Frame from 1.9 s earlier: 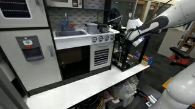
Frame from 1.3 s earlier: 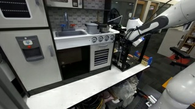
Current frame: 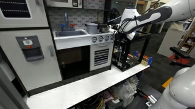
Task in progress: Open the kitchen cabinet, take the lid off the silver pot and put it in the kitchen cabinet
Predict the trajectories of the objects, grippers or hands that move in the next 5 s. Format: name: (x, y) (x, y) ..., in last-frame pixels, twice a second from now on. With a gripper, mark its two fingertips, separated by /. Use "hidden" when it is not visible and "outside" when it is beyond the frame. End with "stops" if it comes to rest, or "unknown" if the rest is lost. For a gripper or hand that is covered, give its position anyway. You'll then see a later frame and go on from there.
gripper: (119, 43)/(116, 48) (116, 40)/(115, 45) (111, 43)/(112, 48) (109, 50)/(113, 55) (106, 49)/(111, 55) (105, 47)/(110, 53) (105, 46)/(109, 52) (105, 44)/(109, 50) (104, 44)/(109, 50) stops

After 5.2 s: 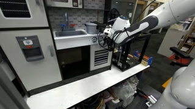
gray slatted cabinet door: (101, 57) (101, 57) (101, 57) (102, 58) (103, 59) (104, 60) (105, 60) (106, 61) (108, 61) (110, 61) (113, 61)
gripper: (104, 45)/(108, 52) (104, 45)/(107, 52) (104, 45)/(107, 52) (106, 48)/(110, 54) (106, 48)/(110, 54) (107, 48)/(111, 54) (108, 49)/(113, 54) (110, 49)/(114, 55) (111, 49)/(115, 55) (114, 50)/(120, 54) (116, 50)/(124, 54)

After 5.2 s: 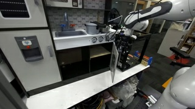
gripper: (117, 51)/(125, 54) (118, 51)/(126, 54) (118, 51)/(126, 54) (118, 51)/(127, 54) (120, 51)/(129, 53) (118, 51)/(127, 52) (117, 51)/(126, 51) (115, 49)/(124, 50) (115, 40)/(124, 43) (114, 40)/(123, 43) (109, 48)/(117, 50)

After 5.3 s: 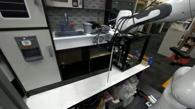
gray slatted cabinet door: (111, 62) (112, 62) (116, 62) (120, 62) (121, 61) stops
gripper: (109, 51)/(118, 53) (113, 52)/(122, 54) (117, 53)/(127, 53) (122, 51)/(132, 52) (125, 51)/(135, 51) (124, 47)/(134, 47) (120, 38)/(128, 41) (116, 31)/(121, 35) (115, 25)/(119, 31) (113, 20)/(118, 25) (111, 19)/(117, 24)

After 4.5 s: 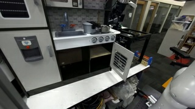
gripper: (113, 19)/(117, 24) (111, 19)/(117, 24) (109, 21)/(116, 25) (109, 21)/(116, 25) (109, 21)/(116, 25) (110, 22)/(117, 25) (106, 21)/(113, 24) (103, 20)/(111, 23) (103, 23)/(111, 25) (103, 24)/(111, 26) (103, 25)/(111, 27)

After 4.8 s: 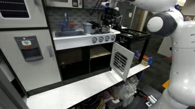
silver pot lid: (105, 26) (105, 26) (105, 26) (105, 26) (105, 26) (105, 25) (103, 22) (100, 18) (99, 16) (100, 17) (100, 17)
gripper: (103, 25)/(111, 27) (103, 24)/(111, 26) (103, 25)/(111, 26) (104, 26)/(110, 27) (104, 26)/(110, 27) (104, 24)/(110, 25) (104, 22)/(110, 23) (101, 18)/(107, 19) (100, 16)/(107, 17) (101, 17)/(108, 18) (101, 18)/(108, 19)

